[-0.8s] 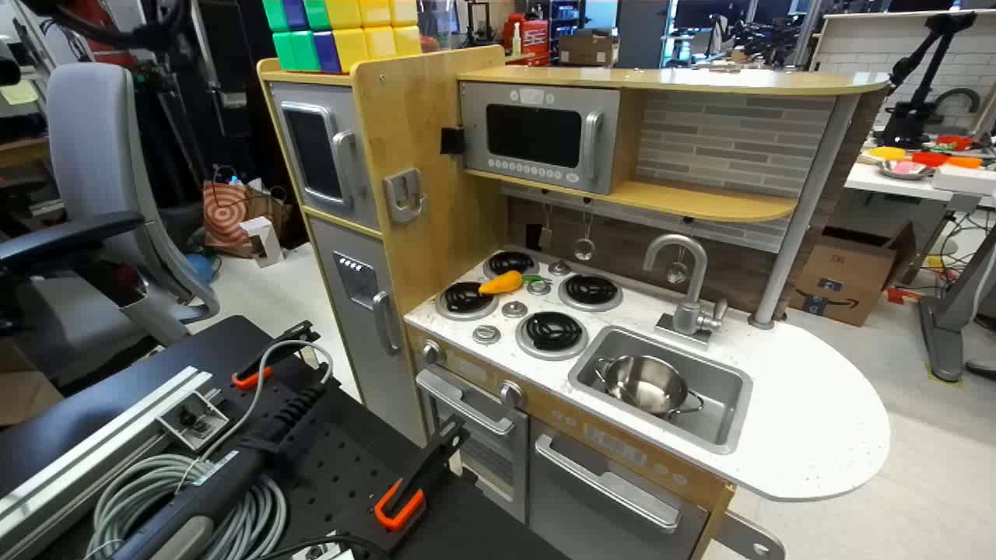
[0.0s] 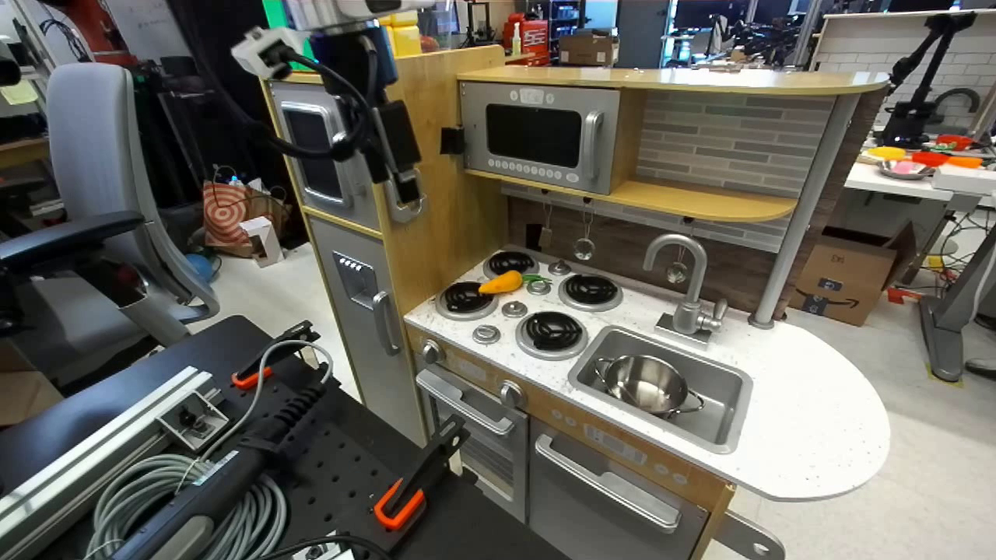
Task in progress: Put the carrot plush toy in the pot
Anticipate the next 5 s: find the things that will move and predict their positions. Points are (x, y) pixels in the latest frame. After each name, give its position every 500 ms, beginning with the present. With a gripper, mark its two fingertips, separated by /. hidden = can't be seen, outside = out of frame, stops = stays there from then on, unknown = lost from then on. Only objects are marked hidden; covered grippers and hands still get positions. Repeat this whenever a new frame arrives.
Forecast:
gripper: (412, 199)/(385, 182) (508, 226)/(486, 210) (512, 232)/(491, 217) (512, 250)/(493, 229) (512, 265)/(492, 248) (525, 263)/(503, 248) (525, 266)/(503, 250) (531, 280)/(508, 266) (529, 285)/(503, 268) (519, 296)/(490, 279) (508, 287)/(491, 278)

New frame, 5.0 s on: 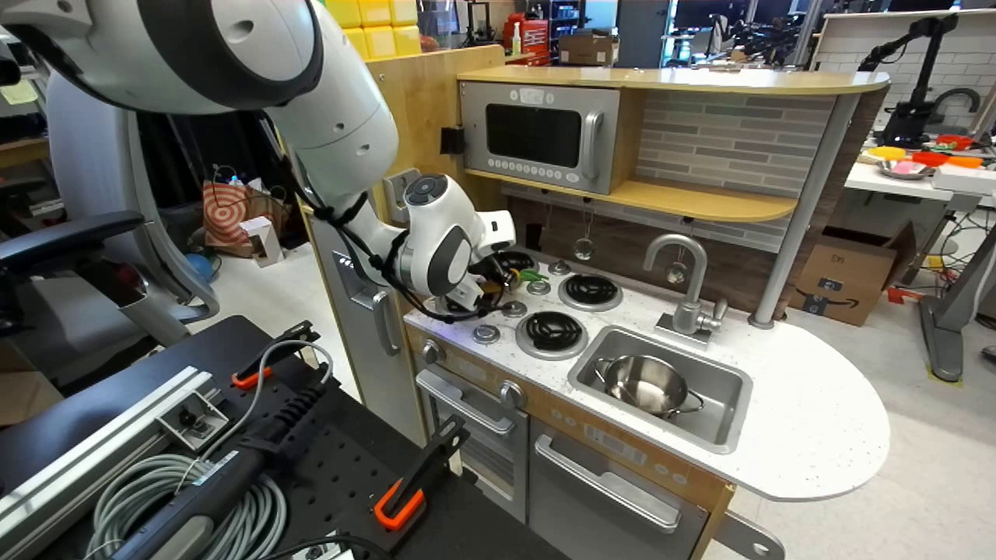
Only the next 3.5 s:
orange carrot plush toy: (506, 283) (530, 286) (590, 300) (618, 328) (646, 356) (644, 367) (642, 377) (640, 387)
gripper: (508, 287)/(491, 278) (527, 292)/(523, 289) (582, 307)/(579, 304) (625, 347)/(623, 342) (633, 357)/(631, 352) (631, 354)/(630, 348) (635, 362)/(636, 348) (630, 340)/(631, 301)

